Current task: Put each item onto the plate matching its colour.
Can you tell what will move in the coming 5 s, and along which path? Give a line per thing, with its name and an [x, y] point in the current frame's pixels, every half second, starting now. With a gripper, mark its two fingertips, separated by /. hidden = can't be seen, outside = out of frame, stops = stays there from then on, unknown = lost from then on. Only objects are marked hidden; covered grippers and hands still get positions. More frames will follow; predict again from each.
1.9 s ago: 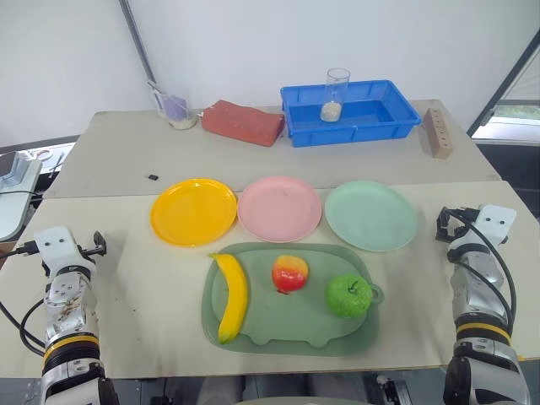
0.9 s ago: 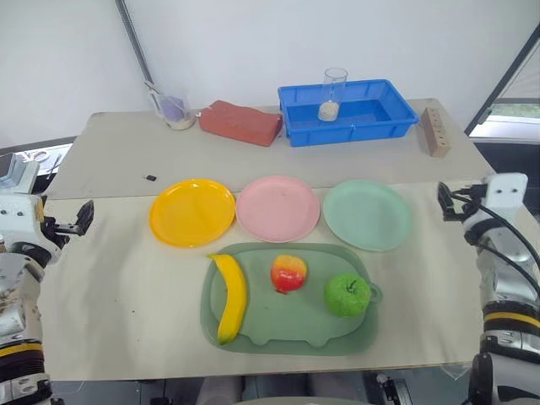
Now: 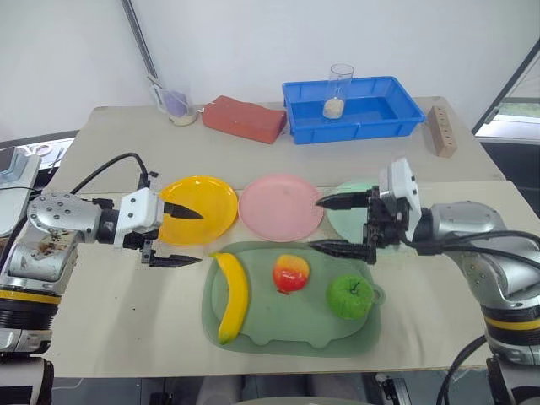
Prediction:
yellow banana: [235, 297] [235, 297] [233, 299] [228, 306] [209, 259] [201, 206] stops
left gripper: [203, 218]/[202, 260] [228, 243]/[212, 282] [243, 262]/[225, 293] [229, 276]/[216, 296] [197, 238]/[192, 260] [178, 204]/[190, 217] [180, 177]/[198, 201] [224, 181]/[233, 218] [282, 231]/[275, 270] [297, 249]/[285, 287] [303, 249]/[293, 287]
right gripper: [315, 203]/[308, 244] [302, 228]/[300, 277] [299, 225]/[296, 274] [302, 218]/[296, 266] [300, 205]/[293, 251] [281, 175]/[265, 217] [302, 178]/[283, 215] [328, 196]/[310, 233] [340, 218]/[324, 257] stops

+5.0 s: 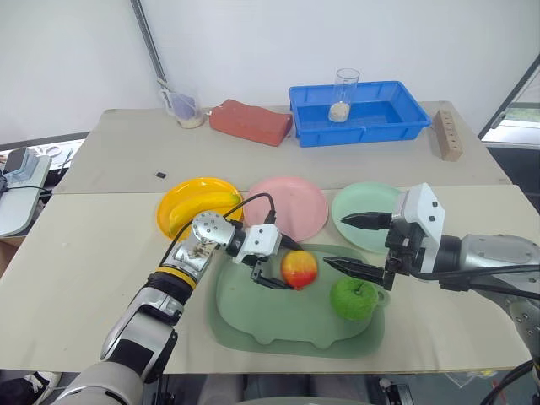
red and yellow pomegranate: [299, 269] [298, 258] [293, 228] [288, 197] stops
green apple: [350, 296] [350, 296] [350, 296] [350, 296] [350, 296] [356, 289] [365, 263] [374, 231] [384, 200] [381, 199] [390, 196]
left gripper: [304, 250]/[294, 288] [300, 241]/[292, 275] [286, 202]/[289, 235] [273, 163]/[285, 196] [280, 228]/[266, 274] [284, 241]/[267, 288] [286, 223]/[276, 268] [288, 201]/[286, 244] [289, 178]/[297, 220] [270, 186]/[279, 228] [200, 194]/[216, 229]
right gripper: [340, 219]/[322, 258] [338, 222]/[321, 260] [346, 218]/[328, 255] [354, 213]/[335, 250] [357, 260]/[349, 304] [353, 267]/[348, 310] [364, 243]/[353, 278] [379, 215]/[361, 239] [393, 187]/[368, 200] [389, 180]/[364, 199] [372, 210]/[356, 244]

